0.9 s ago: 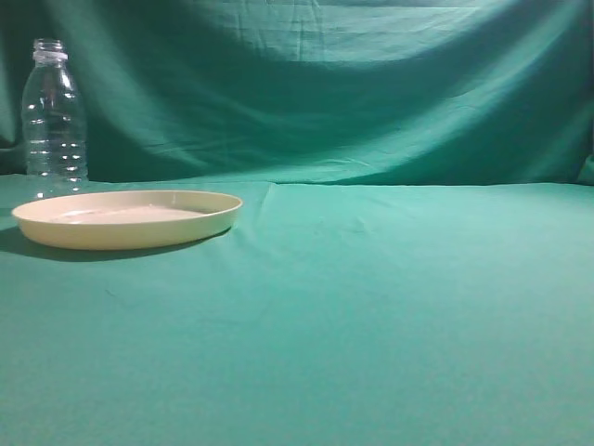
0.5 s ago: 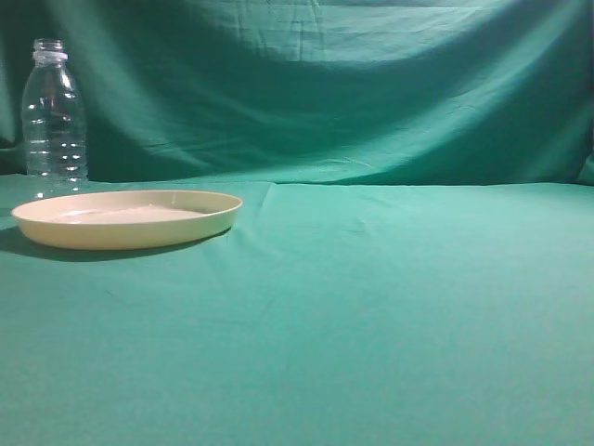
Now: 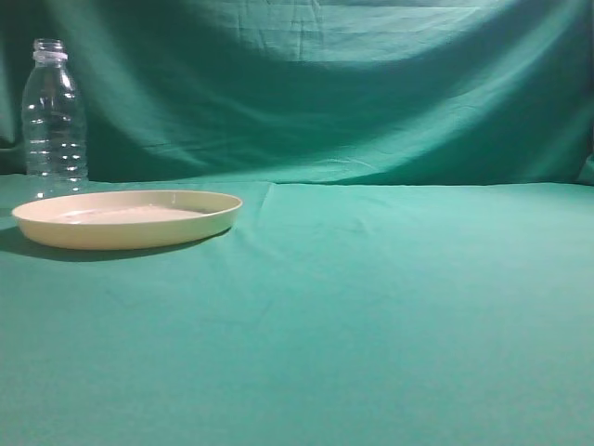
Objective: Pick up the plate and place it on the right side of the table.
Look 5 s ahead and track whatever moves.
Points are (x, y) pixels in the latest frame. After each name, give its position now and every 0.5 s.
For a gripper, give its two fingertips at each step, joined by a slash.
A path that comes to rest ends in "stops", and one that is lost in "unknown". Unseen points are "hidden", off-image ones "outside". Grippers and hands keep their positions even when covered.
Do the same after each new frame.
cream round plate: (127, 219) (127, 219) (127, 219) (127, 219) (127, 219) (128, 219) (129, 219) (129, 220) (145, 214) (265, 178) (493, 188)
black robot gripper: outside outside outside outside outside (237, 141)/(269, 142) (199, 195)/(259, 193) (206, 209)/(248, 207) (237, 198)/(252, 196) (309, 130)/(320, 126) outside

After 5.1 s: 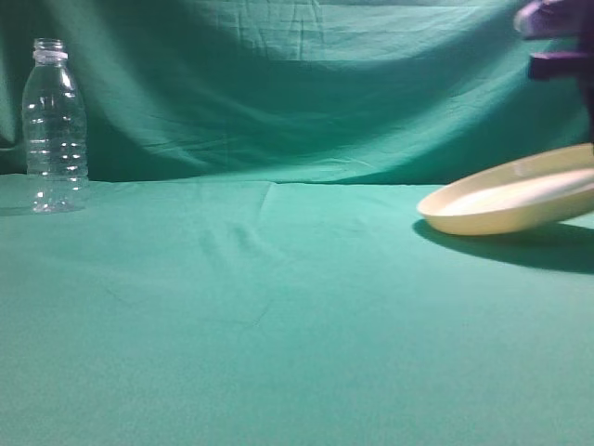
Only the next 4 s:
cream round plate: (530, 190) (568, 214) (569, 224) stops

